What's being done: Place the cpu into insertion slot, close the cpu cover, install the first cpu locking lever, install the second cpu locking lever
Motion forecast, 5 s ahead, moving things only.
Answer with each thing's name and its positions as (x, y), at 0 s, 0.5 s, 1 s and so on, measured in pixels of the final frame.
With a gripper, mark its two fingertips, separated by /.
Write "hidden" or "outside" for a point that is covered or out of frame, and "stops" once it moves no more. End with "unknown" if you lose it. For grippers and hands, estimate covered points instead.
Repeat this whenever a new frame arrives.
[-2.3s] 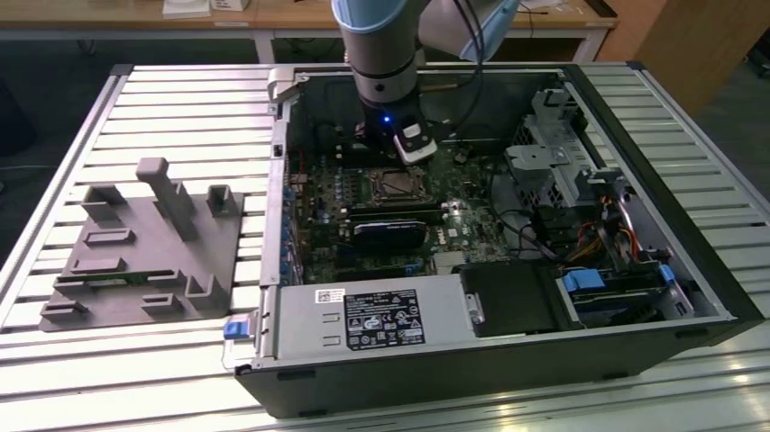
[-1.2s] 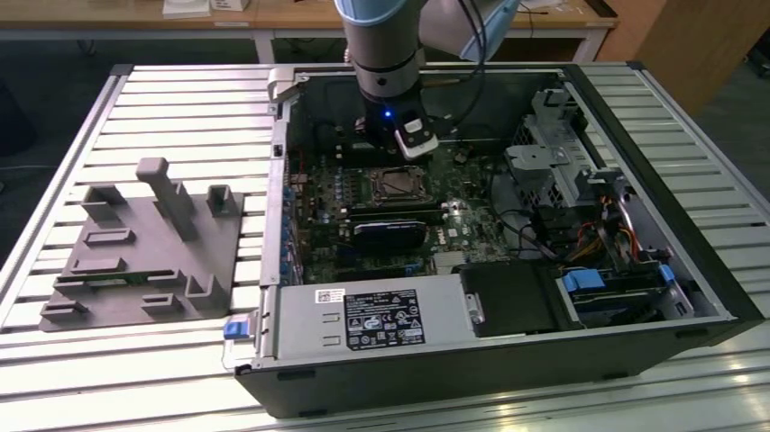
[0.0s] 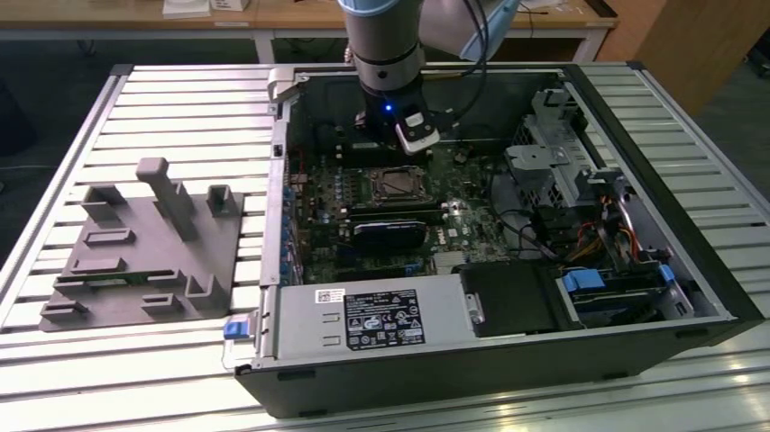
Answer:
gripper: (404, 161)/(403, 161) (404, 164)/(403, 164) (404, 168)/(403, 168) (403, 173)/(402, 173) (402, 177)/(401, 177) (401, 182)/(401, 182) (401, 186)/(401, 186) (401, 187)/(401, 187) (401, 185)/(401, 185) (402, 181)/(402, 181) (402, 179)/(402, 179)

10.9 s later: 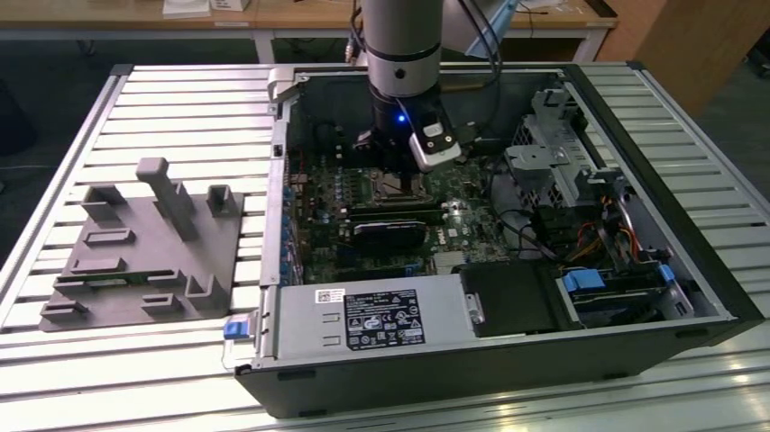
gripper: (408, 193)/(408, 193) (408, 195)/(407, 195) (407, 195)/(406, 195) (405, 196)/(405, 196) (402, 198)/(402, 198) (401, 199)/(401, 199) (395, 201)/(394, 201) stops

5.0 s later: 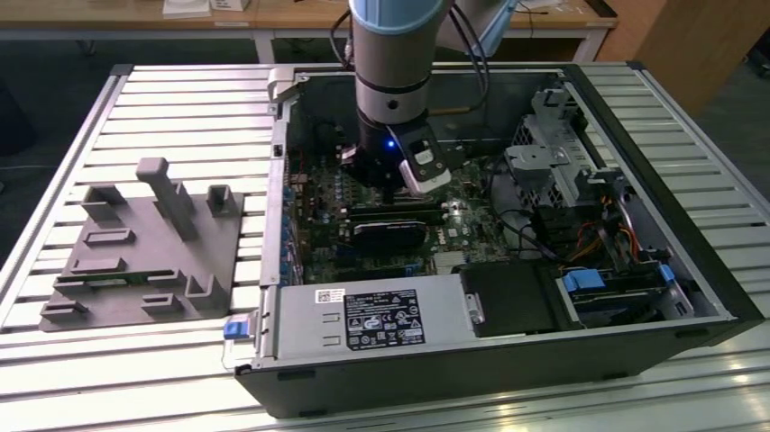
gripper: (390, 205)/(390, 205) (388, 206)/(388, 206) (387, 206)/(386, 206) (384, 205)/(384, 205) (384, 208)/(383, 208) (381, 208)/(381, 208) (378, 206)/(378, 206) (377, 203)/(377, 203) (377, 202)/(376, 202) stops

